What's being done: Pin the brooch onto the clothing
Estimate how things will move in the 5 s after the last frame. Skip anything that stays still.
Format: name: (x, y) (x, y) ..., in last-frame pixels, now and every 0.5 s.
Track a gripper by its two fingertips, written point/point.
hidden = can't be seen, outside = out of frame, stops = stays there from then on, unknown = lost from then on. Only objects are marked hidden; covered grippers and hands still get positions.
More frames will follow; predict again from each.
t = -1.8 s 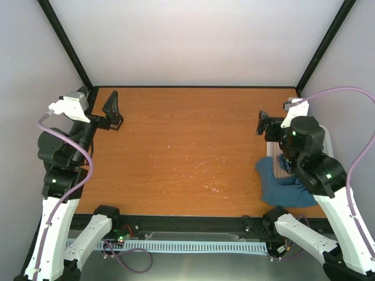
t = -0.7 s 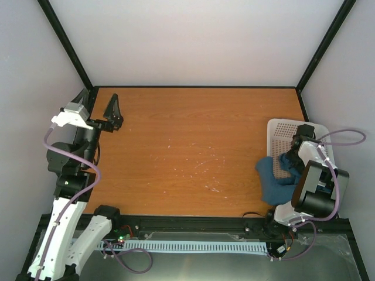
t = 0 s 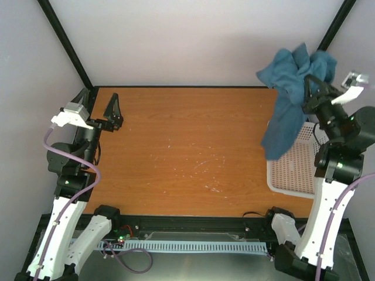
blue t-shirt: (293, 94) (226, 133) (185, 156) (185, 156) (184, 157) (210, 141) (240, 115) (220, 135) (188, 170) (190, 169) (197, 164)
robot's left gripper: (88, 88)/(117, 93) (86, 88)/(115, 91) (114, 91)/(135, 92) (179, 113)/(195, 113) (189, 135)/(199, 138) (179, 90)/(182, 91) (137, 73)/(157, 83) (120, 95)/(146, 104) (138, 121)/(159, 121) (136, 151)/(155, 144) (134, 149)/(154, 142)
robot's right gripper: (307, 75)/(307, 75) (212, 90)/(222, 87) (213, 147)/(232, 146) (218, 172)/(234, 173) (214, 173)/(221, 174) (232, 119)/(232, 119) (250, 44)/(250, 44) (172, 104)/(180, 100) (193, 157)/(207, 144) (194, 189)/(197, 173) (194, 146)/(194, 146)

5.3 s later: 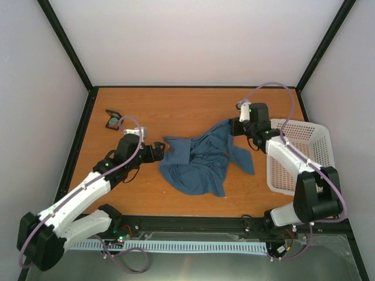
blue t-shirt: (204, 161) (206, 160) (208, 159) (209, 161) (208, 164) (208, 166) (208, 166) (211, 165) (211, 165) (211, 160) (202, 137)
robot's left gripper: (144, 147)/(164, 145) (172, 139)/(190, 141) (163, 159)/(163, 159) (144, 163)/(162, 155) (186, 127)/(201, 129) (199, 147)/(208, 153) (201, 149)/(202, 149) (204, 132)/(211, 138) (209, 151)/(211, 153) (203, 133)/(204, 133) (176, 61)/(176, 61)
robot's right gripper: (229, 122)/(229, 122) (225, 125)/(225, 125) (239, 119)/(239, 119) (238, 122)/(238, 122) (250, 162)/(250, 162) (252, 159)/(252, 159) (250, 154)/(250, 154) (249, 140)/(249, 140) (249, 147)/(249, 147) (251, 131)/(251, 131) (263, 65)/(263, 65)

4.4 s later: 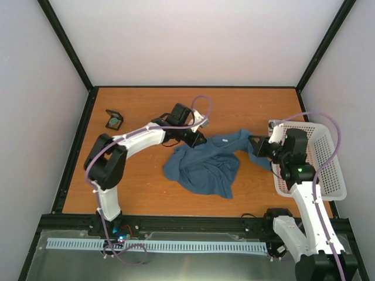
blue t-shirt: (212, 163) (203, 141) (195, 118) (186, 123) (178, 144) (179, 145) (179, 145) (183, 150) (189, 157) stops
robot's left gripper: (206, 141)/(206, 141) (182, 66)/(182, 66) (122, 60)/(122, 60) (151, 38)/(152, 38) (144, 79)/(164, 81) (176, 157)/(186, 158) (186, 180)/(195, 181) (169, 190)/(179, 186) (154, 154)/(172, 149) (154, 140)/(174, 140) (154, 139)/(174, 140)
robot's right gripper: (250, 137)/(250, 137) (261, 73)/(261, 73) (274, 61)/(274, 61) (248, 43)/(251, 42) (223, 95)/(236, 95) (212, 147)/(220, 147) (217, 168)/(225, 166) (244, 165)/(244, 165) (218, 123)/(233, 121) (205, 98)/(218, 94) (211, 105)/(214, 104)

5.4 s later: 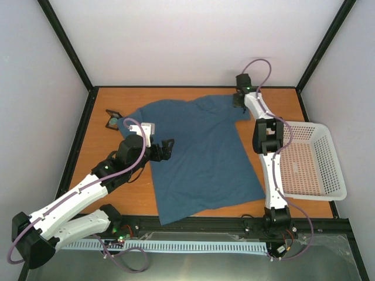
blue t-shirt: (196, 153) (197, 152) (196, 153) (195, 155) (191, 164) (192, 162) (202, 155) (204, 154) (204, 151) stops
robot's left gripper: (152, 138)/(173, 139) (154, 125)/(174, 123) (183, 163)/(199, 167) (174, 181)/(190, 181) (166, 192)/(183, 190) (163, 180)/(181, 178) (162, 123)/(180, 119) (176, 102)/(191, 100) (166, 105)/(181, 103) (166, 104)/(183, 103) (174, 168)/(191, 170)
robot's right gripper: (241, 104)/(241, 104) (238, 97)/(247, 97) (227, 92)/(240, 89) (218, 95)/(230, 91) (202, 104)/(210, 101) (215, 107)/(223, 105) (233, 103)/(245, 100) (247, 112)/(253, 112) (253, 115)/(259, 115) (234, 123)/(249, 121) (225, 169)/(234, 169)

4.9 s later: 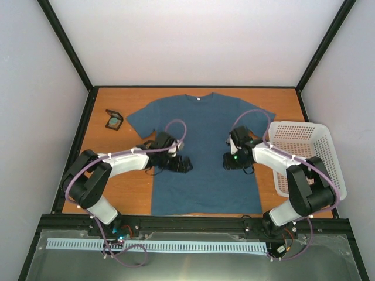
robot's left gripper: (175, 165)/(192, 166) (164, 178)/(182, 177) (147, 142)/(166, 138) (115, 136)/(131, 122) (101, 128)/(118, 123) (98, 117)/(108, 117) (105, 121)/(115, 123) (108, 120)/(118, 121) stops
robot's right gripper: (224, 165)/(233, 165) (229, 177)/(237, 179) (227, 148)/(247, 149) (230, 148)/(252, 147) (234, 142)/(257, 137) (239, 144)/(262, 137) stops

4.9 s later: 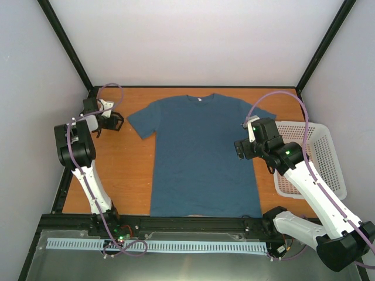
round brooch: (115, 121) (116, 122) (147, 126) (179, 138) (187, 149) (188, 152) (191, 153) (199, 140) (201, 142) (200, 144) (197, 142)
robot's left gripper: (109, 121)/(117, 122) (106, 118)/(114, 118) (141, 124)/(148, 123) (183, 138)/(186, 137) (188, 150)/(190, 148) (189, 153)/(192, 151) (188, 152)/(192, 151) (184, 130)/(188, 134) (196, 136)/(198, 140) (198, 141)/(199, 142) (198, 141)/(198, 141)
robot's right gripper: (237, 145)/(260, 137) (238, 145)/(261, 137) (225, 146)/(245, 137) (200, 163)/(207, 144) (195, 155)/(194, 141) (192, 153)/(191, 149) (190, 152)/(190, 152) (205, 142)/(205, 142) (203, 147)/(203, 147) (202, 147)/(202, 147) (202, 147)/(204, 143)

